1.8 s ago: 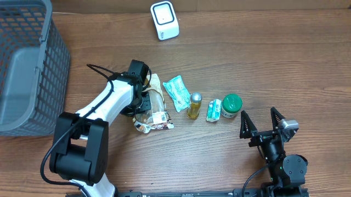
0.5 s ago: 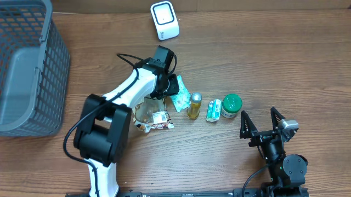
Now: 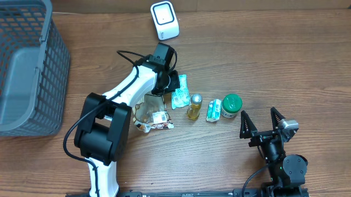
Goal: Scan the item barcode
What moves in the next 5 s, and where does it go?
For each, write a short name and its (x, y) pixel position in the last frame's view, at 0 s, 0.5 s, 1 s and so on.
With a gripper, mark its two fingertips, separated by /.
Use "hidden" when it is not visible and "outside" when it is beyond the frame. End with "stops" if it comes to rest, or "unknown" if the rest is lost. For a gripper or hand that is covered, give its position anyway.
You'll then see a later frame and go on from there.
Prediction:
robot's left gripper: (172, 88)/(173, 88) (166, 88)/(169, 87) (146, 98)/(156, 97) (144, 101)/(152, 100) (149, 95)/(158, 96) (118, 71)/(129, 69) (80, 79)/(107, 71) stops

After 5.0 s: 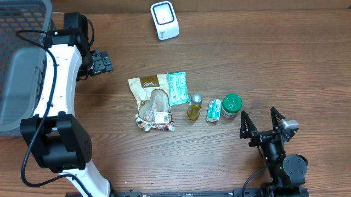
robot's right gripper: (244, 112)/(270, 108) (244, 112)/(270, 108) (244, 112)/(270, 108) (244, 112)/(270, 109) (261, 100)/(293, 97) (258, 78)/(290, 81) (234, 77)/(253, 81) (207, 89)/(232, 92) (189, 92)/(218, 95) (186, 94)/(213, 99) (183, 101)/(207, 104)

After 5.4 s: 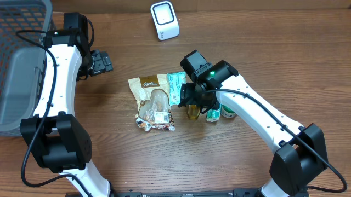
robot's right gripper: (185, 102)/(205, 105) (184, 103)/(204, 105) (185, 102)/(205, 104) (188, 103)/(205, 104) (189, 103)/(204, 104) (190, 101)/(201, 102) (191, 101)/(203, 99) (184, 101)/(211, 99) (185, 101)/(209, 100) (186, 101)/(207, 100) (184, 102)/(210, 101)

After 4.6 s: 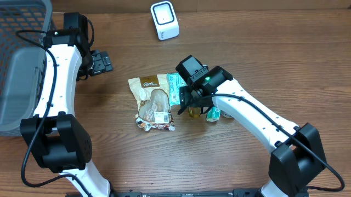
robot's right gripper: (186, 101)/(208, 100) (185, 103)/(209, 101) (185, 102)/(208, 101) (176, 76)/(201, 75) (199, 63)/(206, 63) (193, 73)/(202, 74) (185, 79)/(212, 79) (188, 98)/(211, 98) (188, 104)/(205, 103) (189, 103)/(203, 103) (189, 100)/(204, 99)

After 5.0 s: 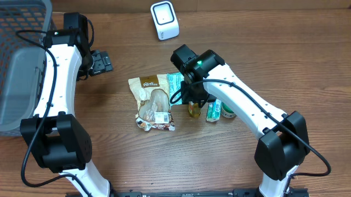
flat teal packet: (177, 88) (177, 88) (177, 88) (177, 88) (177, 88) (177, 88) (177, 88) (177, 88) (178, 88) (179, 87) (188, 84)
yellow bottle with silver cap: (195, 105) (195, 105) (195, 106) (189, 114) (186, 117) stops
robot's right gripper: (189, 100)/(204, 99) (191, 99)/(204, 98) (194, 100)/(202, 99) (183, 111)/(192, 109) (175, 110)/(194, 106) (190, 69)/(196, 70) (179, 77)/(179, 77) (182, 80)/(182, 80) (180, 80)/(180, 80) (181, 82)/(181, 82) (195, 77)/(195, 77)

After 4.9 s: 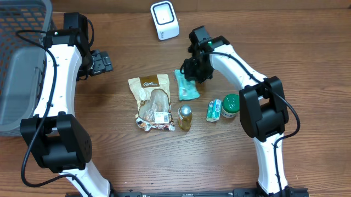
flat teal packet: (186, 84) (194, 84) (195, 84) (195, 88) (195, 89) (198, 83) stops
robot's right gripper: (191, 78)/(191, 78) (203, 80)/(203, 80) (199, 87)/(200, 88) (196, 83)/(199, 84) (194, 92)/(198, 92) (198, 86)/(200, 86) (198, 86)/(198, 86) (199, 91)/(199, 91) (198, 73)/(198, 73) (202, 79)/(202, 79) (200, 63)/(203, 63)

